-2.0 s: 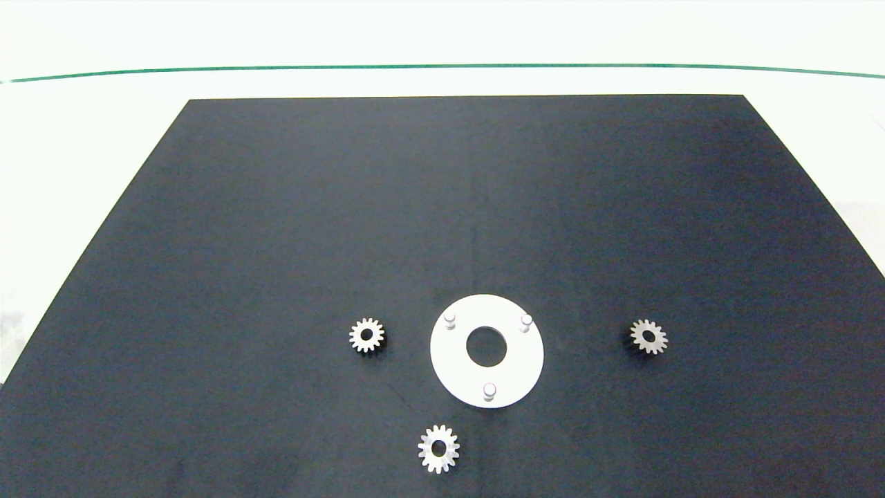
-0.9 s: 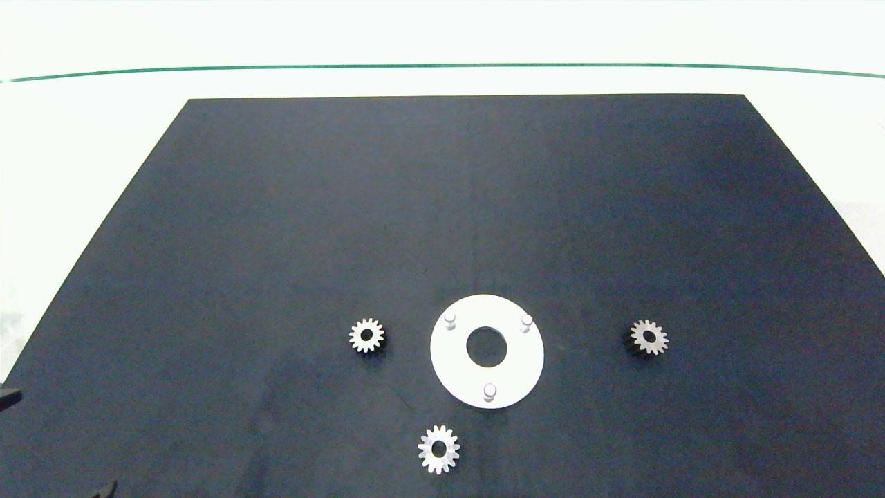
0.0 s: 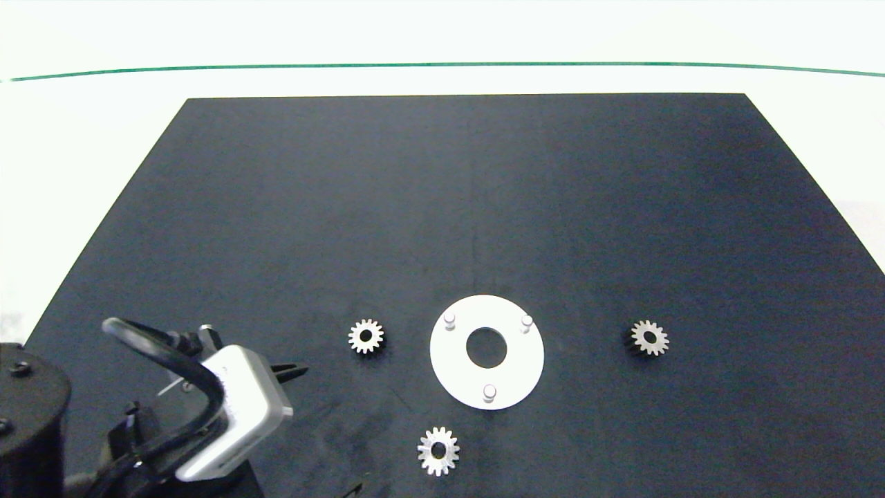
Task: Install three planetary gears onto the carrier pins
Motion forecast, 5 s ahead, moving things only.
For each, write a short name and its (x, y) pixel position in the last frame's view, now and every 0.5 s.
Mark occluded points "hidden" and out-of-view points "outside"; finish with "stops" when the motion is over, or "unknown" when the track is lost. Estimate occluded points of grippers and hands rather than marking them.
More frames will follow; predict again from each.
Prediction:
robot's left gripper: (317, 433) (398, 458) (418, 472) (426, 465) (431, 461) (435, 450) (434, 450) (433, 451) (435, 450) (460, 416) (487, 398)

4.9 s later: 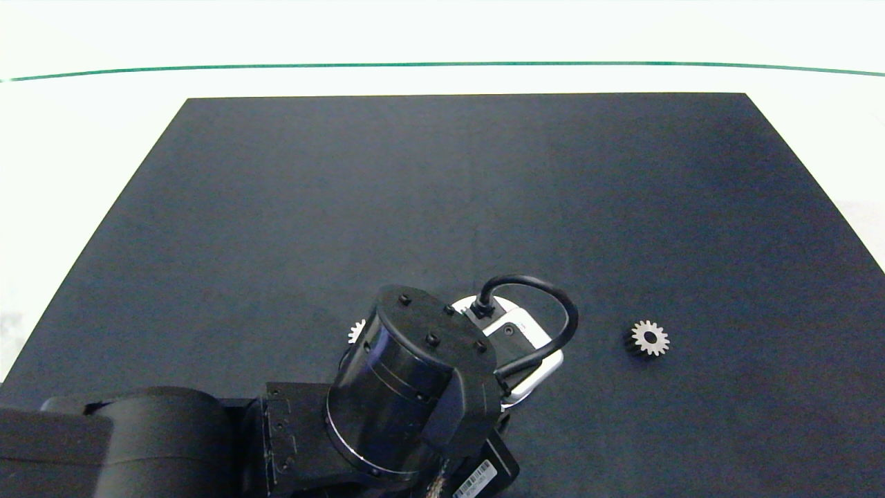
robot's left gripper: (482, 397) (505, 400) (507, 402) (498, 393) (495, 392) (490, 391) (488, 391) (491, 388) (489, 390) stops

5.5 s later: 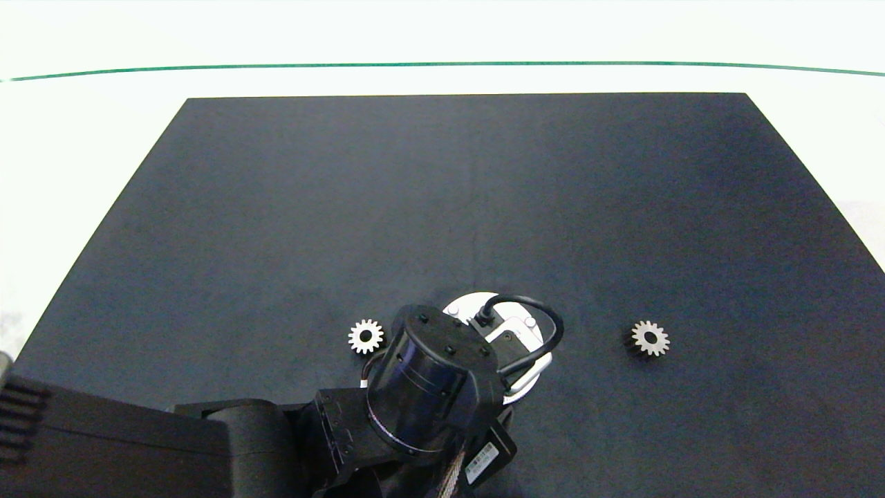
robot's left gripper: (481, 389) (453, 367) (380, 313) (377, 318) (364, 330) (359, 342) stops

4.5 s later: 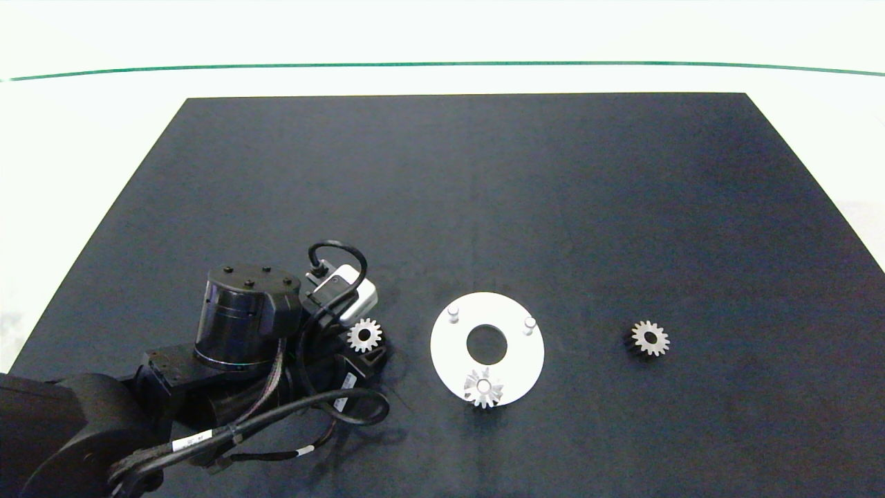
small silver gear: (364, 335) (364, 335) (366, 335) (384, 331) (415, 322) (436, 320) (456, 318) (459, 312) stops
robot's left gripper: (359, 343) (358, 344) (359, 345) (374, 332) (410, 331) (441, 318) (452, 323) (453, 316) stops

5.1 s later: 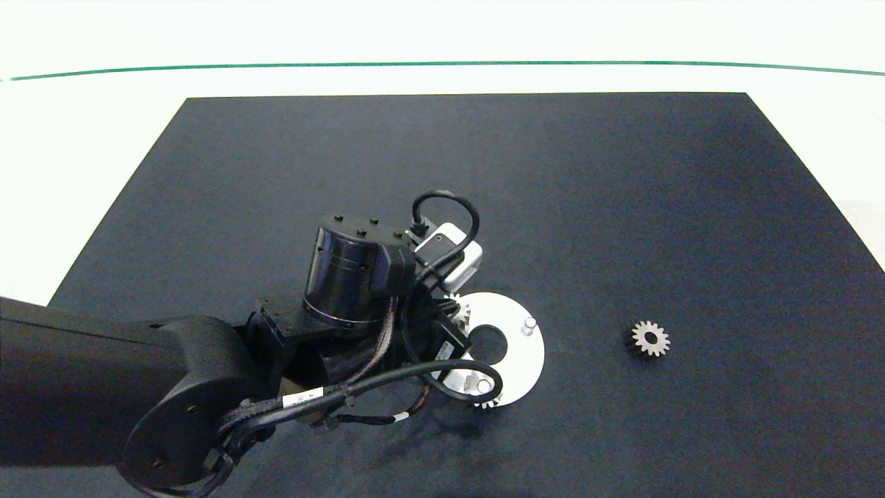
robot's left gripper: (448, 311) (386, 289) (122, 282) outside outside stops
robot's right gripper: outside outside outside (845, 389) (764, 360) (667, 324) (644, 341) (651, 332) stops

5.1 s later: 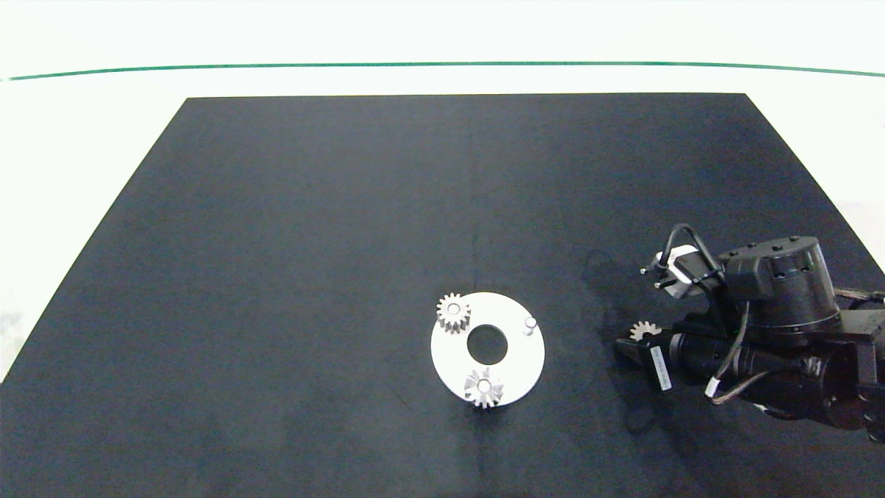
small silver gear: (646, 338) (644, 339) (647, 340) (654, 336) (609, 331) (564, 325) (545, 320) (539, 319) (536, 318) stops
robot's right gripper: (651, 336) (651, 337) (654, 342) (661, 335) (616, 326) (572, 320) (552, 316) (546, 316) (544, 315) stops

